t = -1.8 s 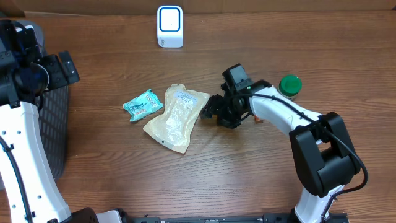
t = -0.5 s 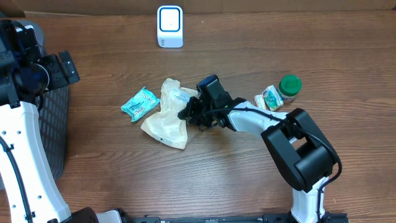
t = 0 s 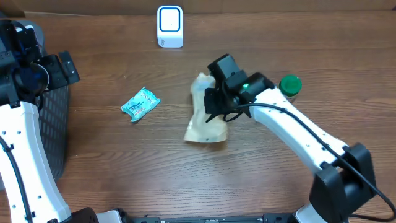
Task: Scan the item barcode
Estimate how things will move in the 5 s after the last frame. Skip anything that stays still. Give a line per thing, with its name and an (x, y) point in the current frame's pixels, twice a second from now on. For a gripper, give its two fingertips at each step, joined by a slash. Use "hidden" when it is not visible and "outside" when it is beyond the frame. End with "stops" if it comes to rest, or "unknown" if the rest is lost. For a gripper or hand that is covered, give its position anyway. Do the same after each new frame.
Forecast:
beige and brown snack pouch: (207, 110) (209, 115) (211, 120) (213, 125) (213, 125) (213, 124) (213, 124) (212, 117) (204, 93) (206, 80) (203, 46)
robot's right gripper: (215, 106)/(215, 106) (245, 101)/(245, 101) (194, 128)/(207, 116) (198, 111)/(216, 102) (228, 108)/(244, 106) (223, 125)/(236, 122) (221, 127)/(226, 126) (221, 125)/(222, 125) (214, 101)/(214, 101) (219, 102)/(219, 102) (216, 79)/(216, 79)

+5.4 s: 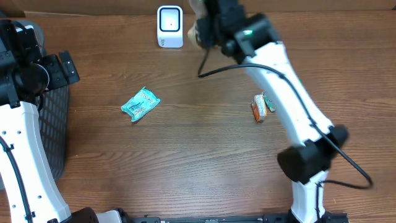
beige and brown snack pouch: (201, 19) (198, 14) (195, 10) (196, 9) (194, 15) (193, 22) (224, 69) (233, 100) (243, 109) stops
robot's right gripper: (214, 26)/(214, 26) outside (203, 13)/(203, 13) (204, 13)/(204, 13) (204, 17)/(204, 17) (212, 38)/(212, 38) (237, 80)/(237, 80) (236, 109)/(236, 109) (248, 111)/(259, 110) (249, 108)/(263, 107) (220, 84)/(235, 84)

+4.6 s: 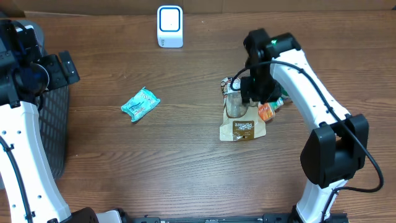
teal wipes packet: (140, 104) (140, 104) (140, 104) (140, 104) (140, 104) (140, 104) (156, 103) (179, 103) (183, 102) stops
robot's right gripper: (245, 102)/(261, 101) (213, 84)/(228, 83) (168, 83)/(182, 80) (153, 97)/(165, 93) (151, 97)/(164, 94) (154, 96)/(157, 95) (162, 98)/(162, 98) (214, 98)/(217, 98) (196, 92)/(205, 91) (174, 103)/(174, 103) (171, 106)/(172, 106)

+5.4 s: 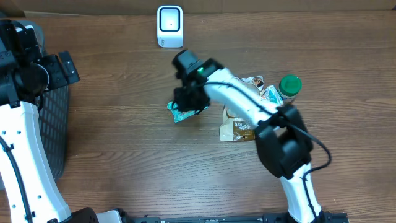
teal wipes packet: (187, 107) (187, 105) (187, 105) (186, 105) (182, 102) (182, 102) (182, 102) (182, 102) (184, 100) (189, 96) (194, 91)
robot's right gripper: (182, 109)/(186, 109) (216, 106)/(220, 106) (212, 111)/(216, 111) (204, 104)/(207, 105) (185, 93)/(190, 93) (203, 82)/(214, 81) (197, 89)/(209, 86) (196, 88)/(207, 86) (191, 101)/(201, 100) (192, 106)/(192, 106) (203, 100)/(203, 100)

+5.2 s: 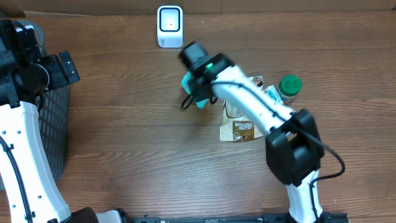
teal wipes packet: (196, 89) (196, 90) (188, 99) (186, 102) (186, 102) (185, 102) (181, 104) (187, 106) (191, 92) (195, 71) (197, 26)
robot's right gripper: (207, 91)/(207, 91) (205, 96)/(205, 96) (178, 123)/(183, 117) (187, 94)/(198, 90) (198, 103)/(207, 103) (195, 102)/(205, 104) (191, 109)/(195, 110) (201, 110)/(201, 110) (210, 94)/(210, 94) (215, 93)/(215, 93) (219, 23)/(219, 23)

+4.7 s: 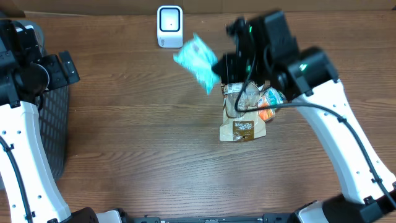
teal wipes packet: (197, 63) (197, 1) hidden (186, 5) (183, 8) (178, 6) (174, 4) (170, 3) (169, 1) hidden (194, 59)
robot's right gripper: (219, 70)/(219, 70) (209, 5)/(209, 5) outside (191, 2)/(191, 2) (188, 6)/(188, 6) (180, 1)/(180, 1) (176, 4)/(176, 4) (172, 5)/(172, 5) outside outside (211, 62)/(211, 62)

